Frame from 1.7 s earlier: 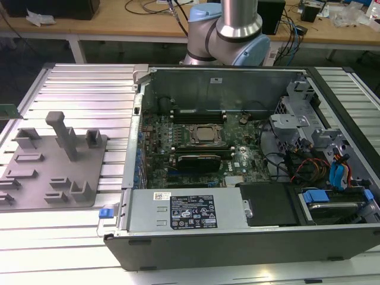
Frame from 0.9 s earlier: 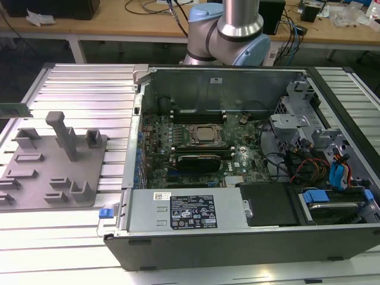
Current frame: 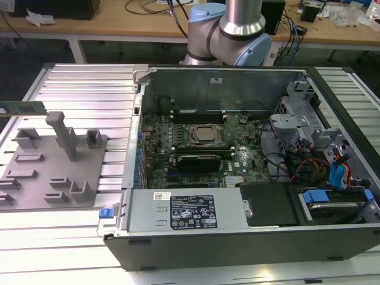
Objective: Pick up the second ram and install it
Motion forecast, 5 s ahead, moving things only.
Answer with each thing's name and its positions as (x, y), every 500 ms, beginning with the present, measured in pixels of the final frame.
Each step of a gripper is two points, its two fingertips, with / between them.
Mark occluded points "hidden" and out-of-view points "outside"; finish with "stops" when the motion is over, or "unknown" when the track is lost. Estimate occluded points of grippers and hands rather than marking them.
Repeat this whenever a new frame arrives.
green RAM stick: (14, 109) (16, 108) (18, 108) (23, 108) (32, 108) (42, 108) (52, 108) (63, 108) (83, 108) (102, 108) (125, 109)
gripper: outside outside (3, 121)/(3, 121) (12, 121)/(12, 121) (24, 121)/(24, 121) (39, 121)/(39, 121) (48, 120)/(48, 120) (59, 120)/(59, 120) (77, 120)/(77, 120) (98, 120)/(98, 120) (123, 119)/(123, 119)

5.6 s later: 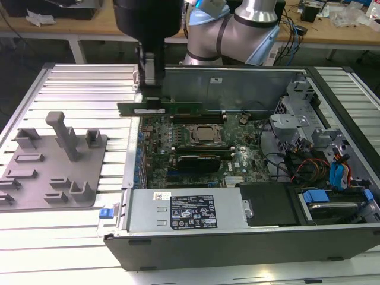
green RAM stick: (160, 109) (182, 110) (205, 110) (221, 112) (225, 114) (224, 114) (222, 113) (221, 117) (220, 117) (219, 116) (216, 117)
gripper: (150, 119)/(150, 119) (174, 119)/(174, 119) (199, 119)/(199, 119) (214, 120)/(214, 120) (218, 123)/(218, 123) (216, 121)/(216, 121) (214, 120)/(214, 120) (213, 123)/(213, 123) (212, 124)/(212, 124) (211, 122)/(211, 122) (209, 122)/(209, 122)

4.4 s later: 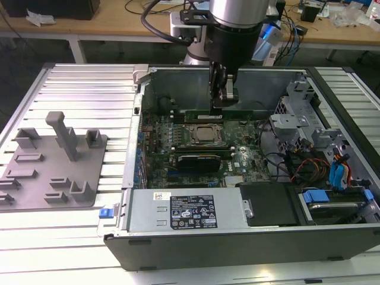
green RAM stick: (219, 116) (216, 117) (213, 117) (211, 118) (208, 119) (207, 121) (207, 122) (207, 122) (207, 123) (206, 124) (206, 126)
gripper: (211, 122)/(211, 122) (209, 122)/(209, 122) (207, 122)/(207, 122) (203, 123)/(203, 123) (200, 125)/(200, 125) (200, 129)/(200, 129) (200, 129)/(200, 129) (200, 129)/(200, 129) (200, 129)/(200, 129) (200, 131)/(200, 131) (199, 133)/(199, 133)

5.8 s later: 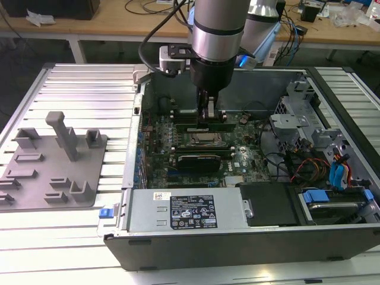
green RAM stick: (205, 128) (205, 129) (205, 129) (205, 130) (205, 131) (205, 132) (205, 134) (205, 137) (205, 139) (204, 140) (204, 142)
gripper: (199, 135)/(199, 135) (199, 135)/(199, 135) (199, 136)/(199, 136) (199, 136)/(199, 136) (199, 138)/(199, 138) (199, 139)/(199, 139) (199, 141)/(199, 141) (199, 143)/(199, 143) (199, 145)/(199, 145) stops

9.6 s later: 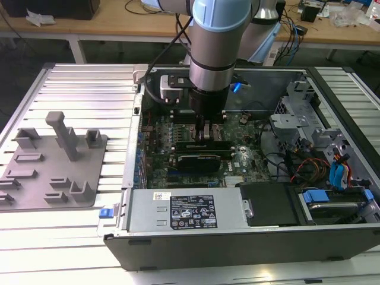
gripper: (198, 151)/(198, 151) (197, 151)/(197, 151) (197, 152)/(197, 152) (197, 153)/(197, 153) (197, 154)/(197, 154) (197, 154)/(197, 154) (197, 153)/(197, 155) (198, 149)/(198, 151) (198, 146)/(198, 148) (204, 145)/(204, 148) (205, 146)/(205, 147)

